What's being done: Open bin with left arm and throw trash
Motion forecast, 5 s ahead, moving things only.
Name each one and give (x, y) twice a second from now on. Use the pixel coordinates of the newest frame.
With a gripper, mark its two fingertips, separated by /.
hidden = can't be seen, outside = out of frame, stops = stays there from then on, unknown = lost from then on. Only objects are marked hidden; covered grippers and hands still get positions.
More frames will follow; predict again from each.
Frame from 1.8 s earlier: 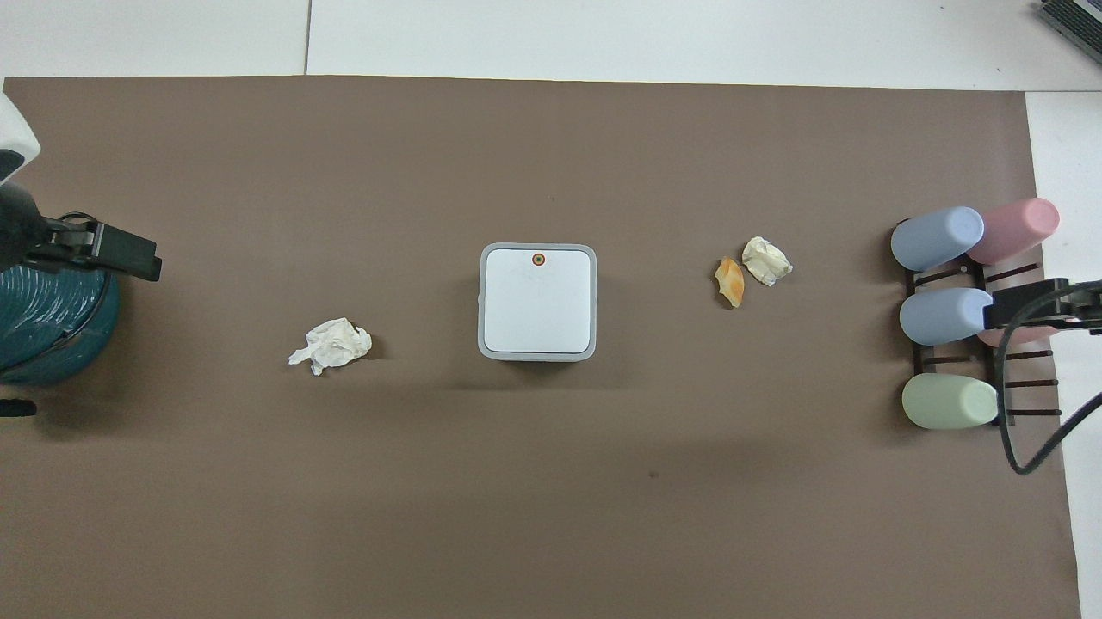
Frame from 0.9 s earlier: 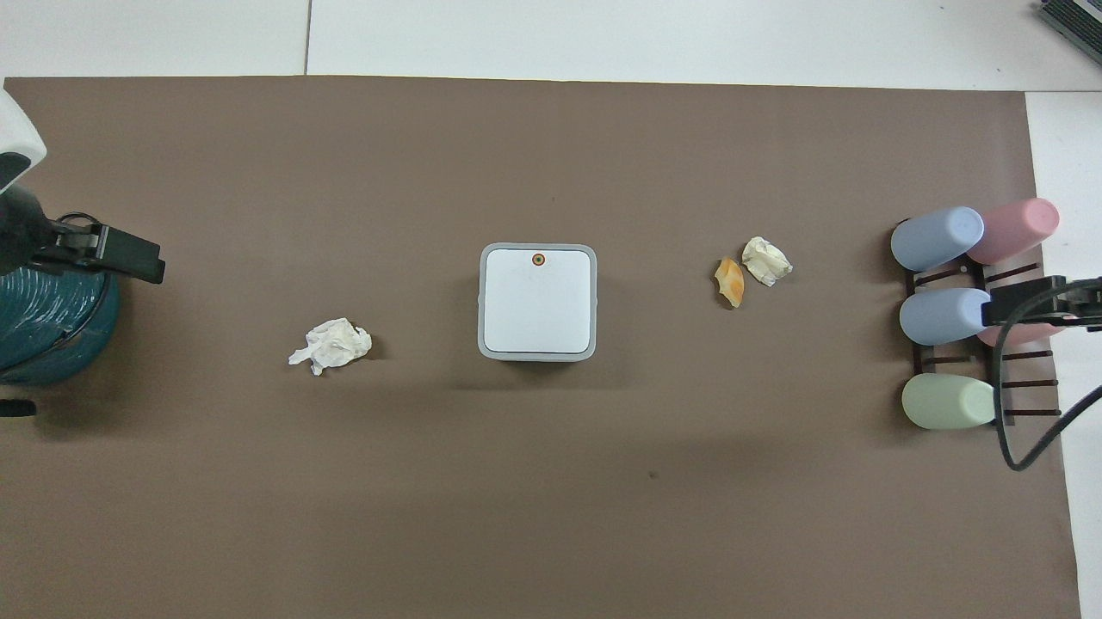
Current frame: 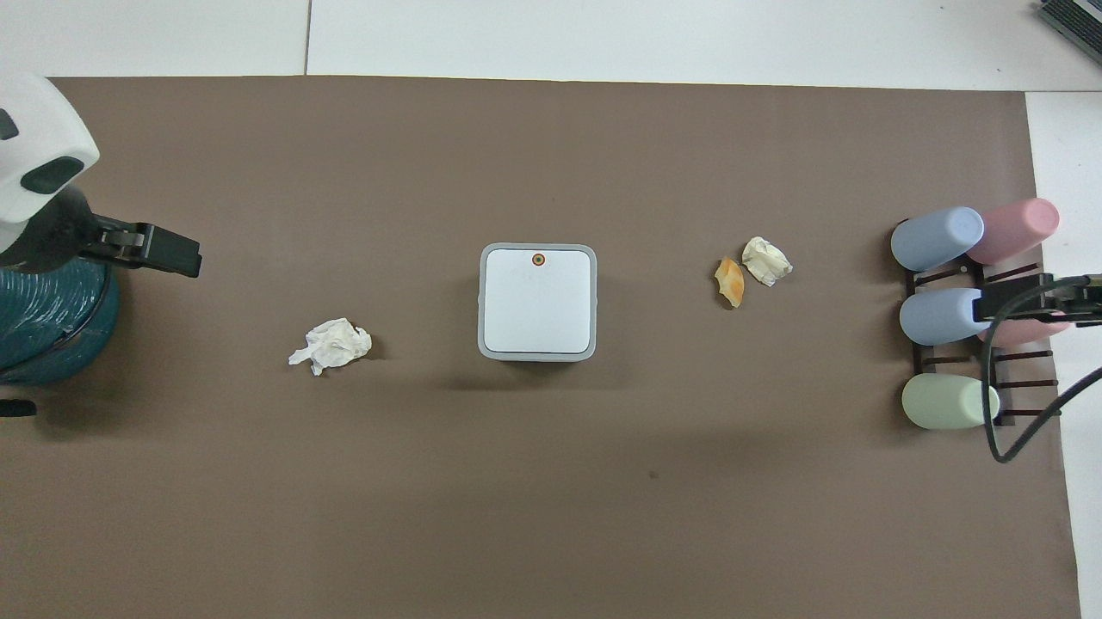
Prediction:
white bin lid: (537, 301) (537, 301) (537, 301) (537, 301) (537, 301) (537, 301) (537, 301) (537, 303) (537, 317) (537, 337) (537, 337)
cream paper wad: (766, 261) (766, 261) (766, 261) (766, 261) (766, 261) (764, 256) (778, 238) (796, 225) (762, 228) (676, 234) (599, 254)
robot's left gripper: (187, 263)/(94, 251) (219, 282)/(187, 277) (305, 294)/(305, 294) (449, 275)/(449, 275) (507, 266)/(506, 266) (541, 279)/(540, 279) (544, 279)/(543, 279) (531, 280)/(531, 280) (438, 272)/(437, 272) (359, 259)/(347, 259) (345, 233)/(276, 236)
robot's right gripper: (1078, 314)/(982, 310) (1048, 296)/(955, 293) (871, 262)/(800, 272) (797, 246)/(740, 268) (802, 249)/(755, 275) (781, 257)/(768, 264) (781, 240)/(780, 241) (821, 233)/(819, 233) (774, 244)/(772, 244) (623, 264)/(621, 264) (565, 288)/(563, 288)

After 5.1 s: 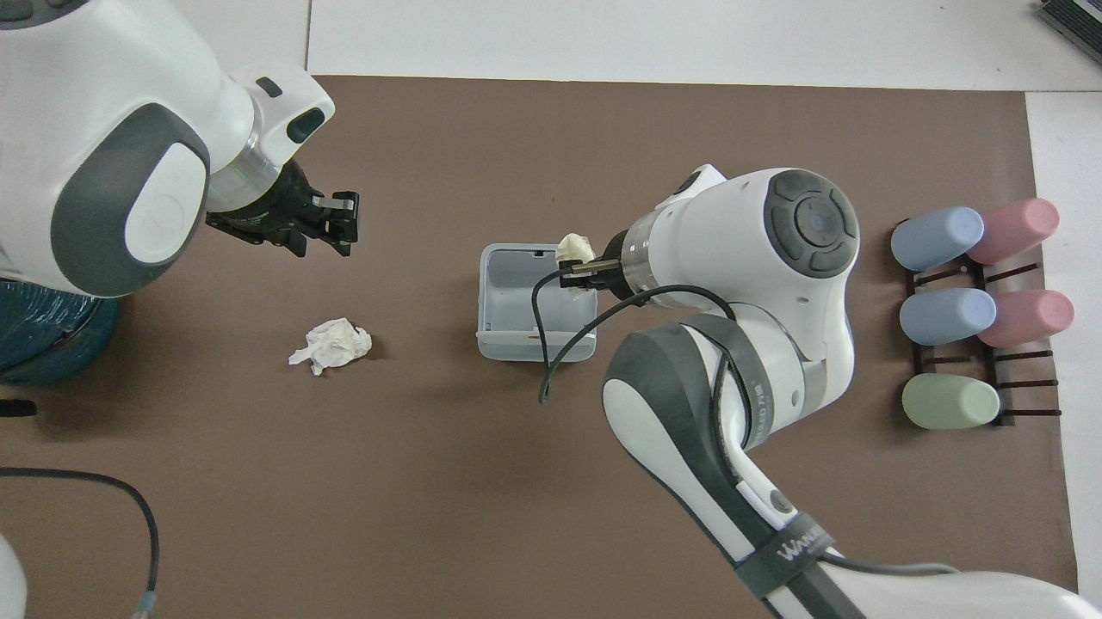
crumpled white tissue: (334, 346) (334, 346) (334, 346) (334, 346) (334, 346) (335, 347) (336, 351) (327, 320) (368, 294) (460, 296) (517, 301)
cream paper wad: (577, 260) (543, 284) (544, 309) (546, 320) stops
orange peel piece: hidden hidden hidden hidden (730, 282) (730, 282) (730, 282) (729, 282) (731, 272) (752, 250) (747, 241)
robot's left gripper: (346, 236)/(271, 239) (343, 268)/(274, 273) (350, 295)/(286, 300) (350, 321)/(292, 304) (353, 339)/(303, 309) (361, 356)/(317, 322) (350, 342)/(336, 331) (335, 301)/(333, 299) (394, 274)/(391, 272) (497, 273)/(494, 272) (542, 277)/(539, 277)
robot's right gripper: (560, 293)/(559, 293) (564, 299)/(542, 300) (598, 268)/(532, 270) (732, 216)/(669, 228) (762, 248)/(705, 269) (749, 273)/(698, 298) (750, 265)/(701, 294) (748, 268)/(711, 292) (733, 265)/(726, 268) (766, 237)/(761, 239) (751, 233)/(745, 233)

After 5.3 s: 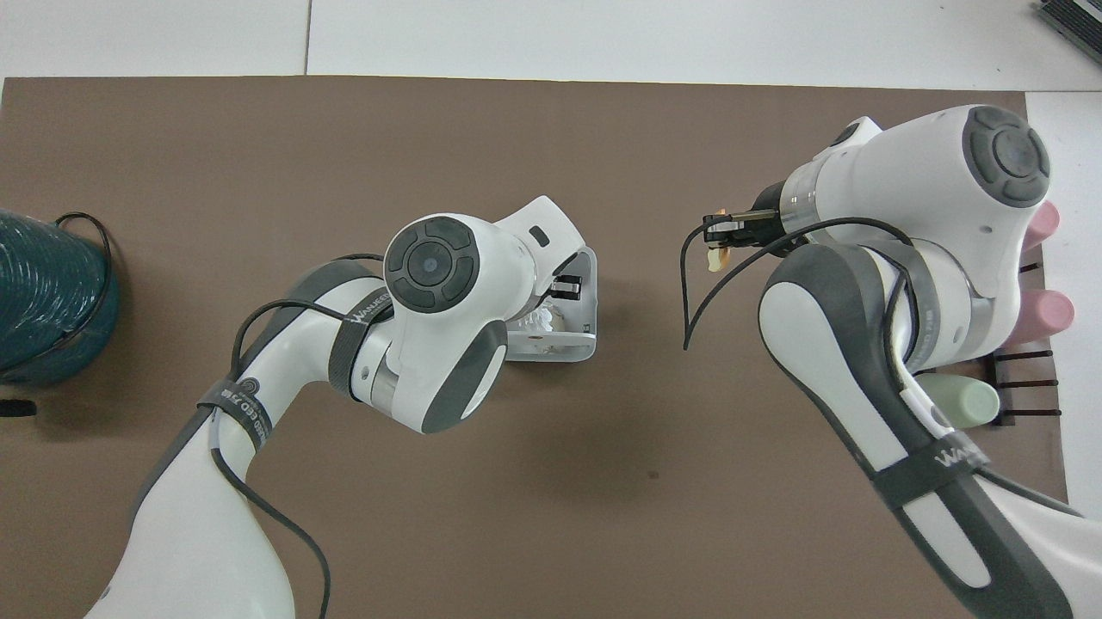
orange peel piece: (718, 242) (688, 246) (611, 261) (565, 271) (534, 281) (509, 287) (512, 305) (519, 329) stops
robot's left gripper: (545, 282)/(538, 282) (565, 284)/(501, 279) (452, 247)/(376, 252) (301, 235)/(218, 239) (181, 254)/(87, 248) (194, 272)/(103, 265) (183, 278)/(94, 274) (174, 262)/(84, 258) (171, 258)/(81, 255) stops
robot's right gripper: (720, 239)/(714, 239) (699, 245)/(693, 245) (609, 254)/(603, 253) (532, 289)/(523, 287) (563, 296)/(509, 281) (569, 294)/(507, 277) (577, 286)/(513, 274) (591, 279)/(524, 276) (761, 227)/(685, 226) (928, 247)/(841, 243) outside/(1007, 289)

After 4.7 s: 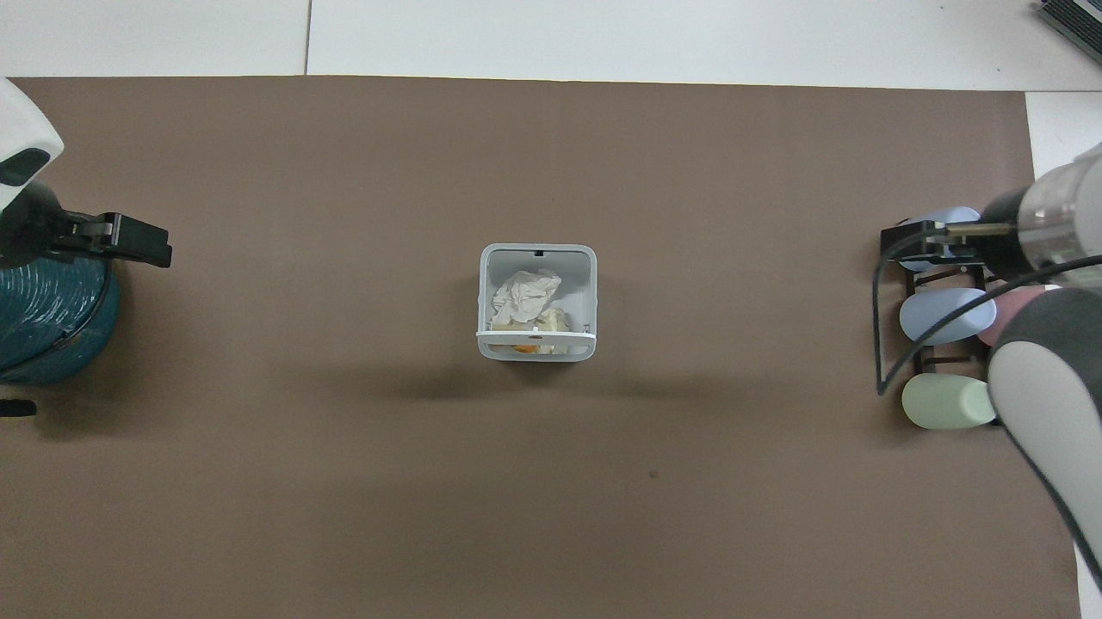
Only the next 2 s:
robot's right gripper: (1030, 264)/(936, 264) outside/(1006, 297) (1091, 303)/(992, 304) (1077, 304)/(979, 306) (1074, 304)/(976, 306)

